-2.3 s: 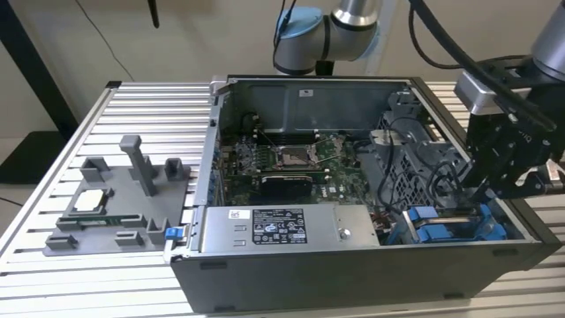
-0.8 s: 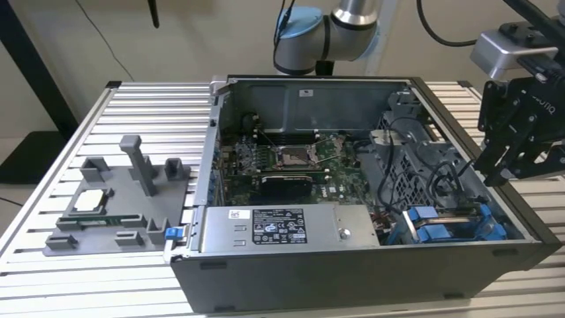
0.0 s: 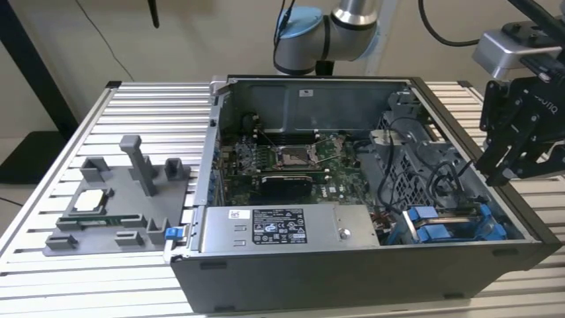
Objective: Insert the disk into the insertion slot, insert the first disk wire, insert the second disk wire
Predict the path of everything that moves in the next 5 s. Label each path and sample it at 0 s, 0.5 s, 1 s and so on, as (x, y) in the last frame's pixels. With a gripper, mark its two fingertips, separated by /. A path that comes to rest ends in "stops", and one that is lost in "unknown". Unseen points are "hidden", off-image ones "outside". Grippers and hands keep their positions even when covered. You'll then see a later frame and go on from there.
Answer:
gripper: (476, 143)/(516, 196) (477, 143)/(518, 196) (477, 143)/(518, 196) (478, 143)/(519, 196) (484, 143)/(525, 195) (485, 139)/(524, 191) (487, 137)/(526, 189) (486, 136)/(523, 188) (486, 134)/(523, 185) (484, 133)/(519, 184) (480, 134)/(514, 184)

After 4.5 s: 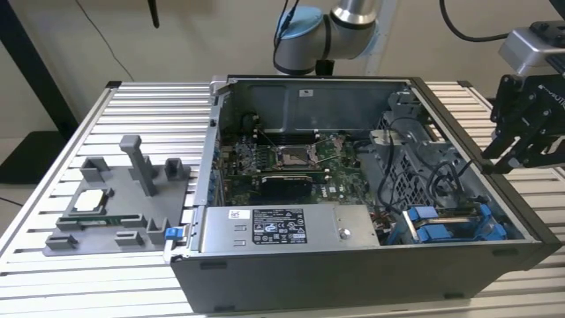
gripper: (484, 133)/(519, 184) (480, 134)/(514, 184) (479, 135)/(512, 185) (479, 136)/(512, 186) (477, 137)/(509, 187) (480, 147)/(500, 180) (485, 166)/(485, 166) (485, 166)/(485, 166) (484, 165)/(484, 165) (482, 161)/(482, 161) (479, 156)/(479, 156)

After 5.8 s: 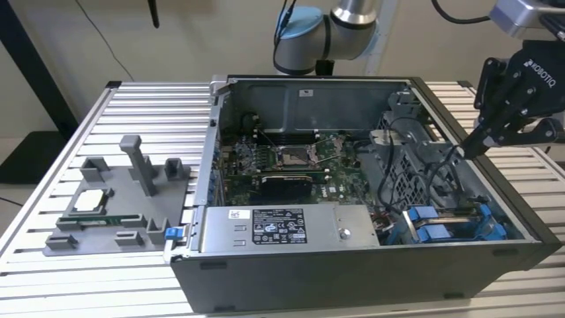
black disk cable: (441, 169) (439, 171) (436, 174) (434, 177) (431, 180) (433, 180) (435, 181) (437, 181) stops
gripper: (471, 149)/(471, 149) (458, 149)/(458, 149) (443, 150)/(443, 150) (437, 155)/(437, 155) (438, 163)/(438, 163) (445, 184)/(445, 184) (451, 202)/(451, 202) (454, 210)/(454, 210) (453, 207)/(453, 207) (454, 201)/(454, 201) (457, 199)/(457, 199)

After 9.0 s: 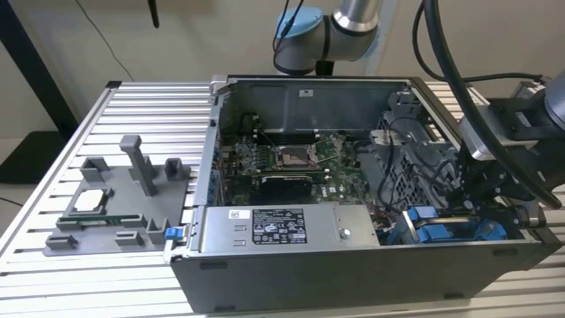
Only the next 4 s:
gripper: (456, 201)/(456, 201) (456, 202)/(456, 202) (456, 202)/(456, 202) (456, 203)/(456, 203) (451, 194)/(460, 215) (450, 169)/(477, 228) (457, 157)/(486, 218) (465, 145)/(496, 207) (471, 135)/(505, 197)

